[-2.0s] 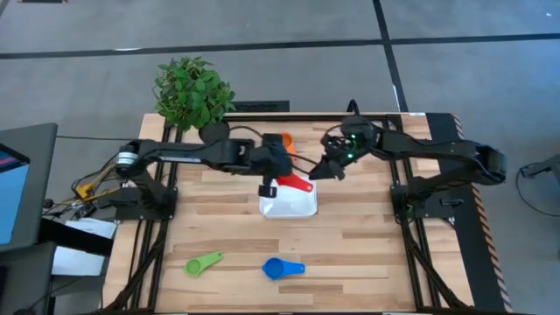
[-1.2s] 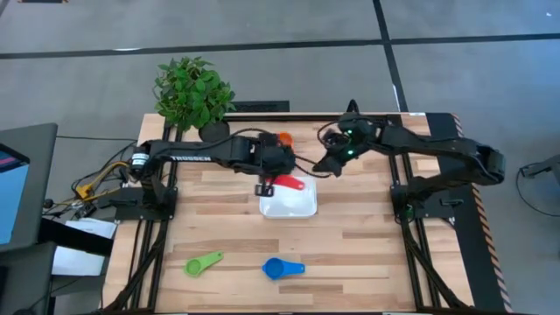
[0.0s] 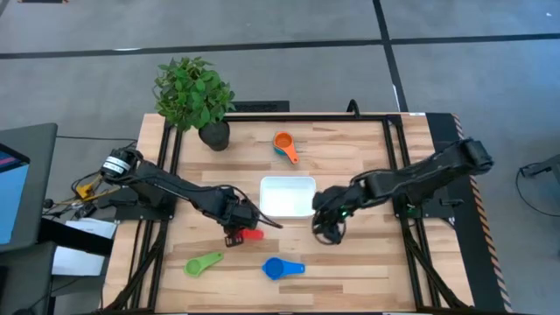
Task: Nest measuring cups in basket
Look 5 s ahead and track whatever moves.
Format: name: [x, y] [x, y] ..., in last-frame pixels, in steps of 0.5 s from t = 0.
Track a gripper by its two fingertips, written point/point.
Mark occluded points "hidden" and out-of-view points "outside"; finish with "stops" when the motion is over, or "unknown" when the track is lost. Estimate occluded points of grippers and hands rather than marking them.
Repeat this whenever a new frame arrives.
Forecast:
blue measuring cup: [283, 268] [283, 268] [283, 268] [287, 265] [297, 231] [295, 161] [291, 138] [288, 143] stops
robot's left gripper: [236, 219]/[237, 224] [227, 202]/[232, 210] [223, 202]/[227, 211] [219, 202]/[222, 210] [220, 198]/[223, 207] [222, 182]/[227, 189] [225, 172]/[231, 177] [224, 170]/[231, 175] [224, 170]/[231, 175] [234, 199]/[238, 206] [233, 217]/[236, 223]
robot's right gripper: [313, 233]/[314, 225] [288, 250]/[287, 240] [274, 261]/[272, 248] [279, 257]/[278, 252] [291, 220]/[291, 220] [293, 138]/[293, 137] [288, 128]/[288, 127] [284, 132]/[285, 131] [283, 133]/[285, 128] [274, 138]/[277, 132] [284, 177]/[287, 172]

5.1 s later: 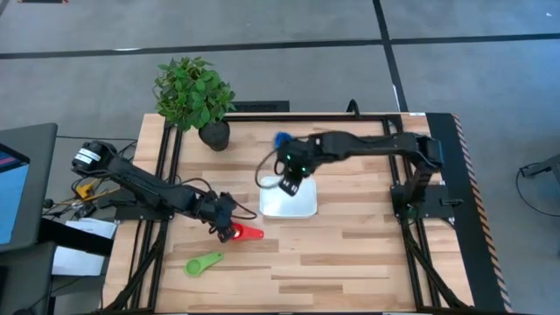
red measuring cup: [244, 232] [238, 230] [246, 236] [258, 222] [265, 204] [268, 192] [268, 157] [282, 139] [284, 143] [287, 144] [288, 145]
robot's left gripper: [230, 217]/[234, 224] [227, 223]/[227, 224] [245, 227]/[245, 227] [254, 207]/[254, 207] [260, 190]/[260, 190] [262, 178]/[262, 182] [237, 151]/[242, 164] [227, 146]/[234, 158] stops
robot's right gripper: [286, 181]/[289, 175] [290, 196]/[294, 191] [277, 218]/[280, 212] [269, 224]/[271, 217] [270, 216]/[273, 211] [270, 202]/[270, 202] [271, 161]/[271, 161] [283, 145]/[283, 145] [288, 144]/[288, 144] [288, 149]/[289, 149] [290, 146]/[293, 148]

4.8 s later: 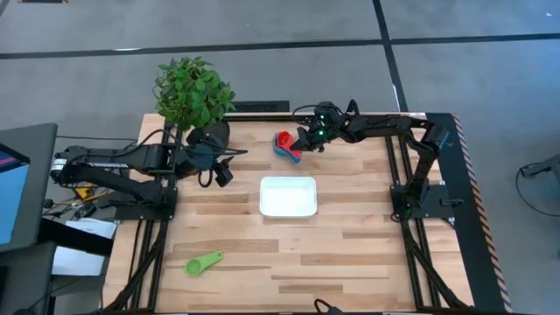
green measuring cup: [202, 263] [202, 263] [202, 263] [202, 263] [212, 261] [225, 258] [247, 237] [270, 208] [275, 193] [283, 163] [286, 144]
robot's left gripper: [226, 145]/[234, 155] [228, 154]/[234, 164] [216, 206]/[222, 214] [194, 247]/[200, 255] [189, 257]/[194, 266] [208, 254]/[208, 254] [248, 227]/[248, 227] [266, 194]/[266, 194] [271, 183]/[271, 183] [267, 148]/[270, 155] [263, 144]/[267, 151]
robot's right gripper: [289, 148]/[290, 149] [292, 138]/[296, 140] [296, 132]/[299, 132] [292, 158]/[293, 157] [289, 177]/[291, 176] [291, 197]/[292, 196] [283, 220]/[285, 217] [280, 211]/[281, 208] [283, 203]/[283, 203] [286, 155]/[286, 155] [289, 149]/[289, 149]

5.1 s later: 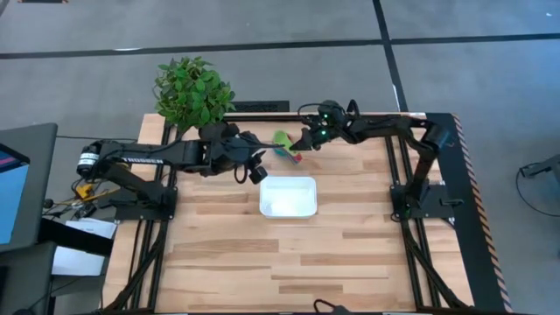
green measuring cup: [285, 143] [289, 143] [290, 145] [289, 145] [288, 145] [288, 145] [288, 145] [288, 146] [287, 147] [286, 145] [298, 139]
robot's left gripper: [261, 144]/[266, 150] [259, 141]/[264, 147] [260, 142]/[264, 149] [260, 144]/[264, 150] [260, 144]/[265, 150] [238, 139]/[243, 145] [233, 138]/[237, 141] [234, 138]/[236, 141] [233, 137]/[236, 140] [234, 138]/[236, 141] [230, 141]/[233, 144]
robot's right gripper: [289, 148]/[289, 148] [293, 149]/[294, 149] [293, 149]/[296, 152] [298, 142]/[303, 143] [298, 128]/[303, 127] [291, 113]/[298, 109] [285, 132]/[294, 128] [282, 141]/[291, 136] [282, 142]/[289, 138] [285, 139]/[288, 138] [291, 136]/[294, 135]

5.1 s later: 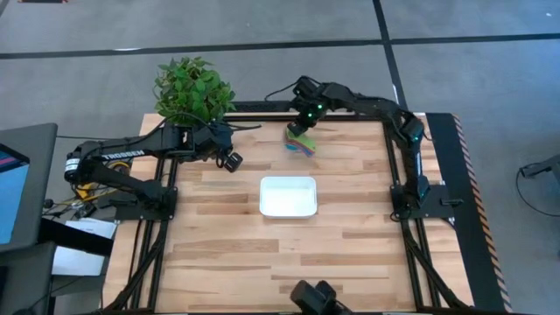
red measuring cup: [299, 141] [295, 162] [288, 193] stops
blue measuring cup: [298, 142] [294, 163] [288, 195] stops
green measuring cup: [301, 138] [297, 160] [291, 191] stops
orange measuring cup: [297, 143] [293, 164] [287, 196] stops
teal measuring cup: [296, 144] [292, 165] [286, 197] stops
robot's left gripper: [230, 142]/[233, 144] [230, 144]/[233, 146] [219, 148]/[221, 151] [218, 157]/[220, 160] [214, 154]/[218, 159] [211, 160]/[213, 165] [217, 185]/[217, 185] [217, 183]/[217, 183] [219, 184]/[219, 184] stops
robot's right gripper: [294, 133]/[296, 131] [289, 147]/[291, 144] [282, 192]/[284, 188] [279, 190]/[280, 186] [278, 190]/[282, 178] [289, 163]/[293, 155] [337, 178]/[337, 177] [343, 190]/[343, 190] [345, 181]/[345, 181] [354, 183]/[354, 182] [354, 185]/[354, 185]

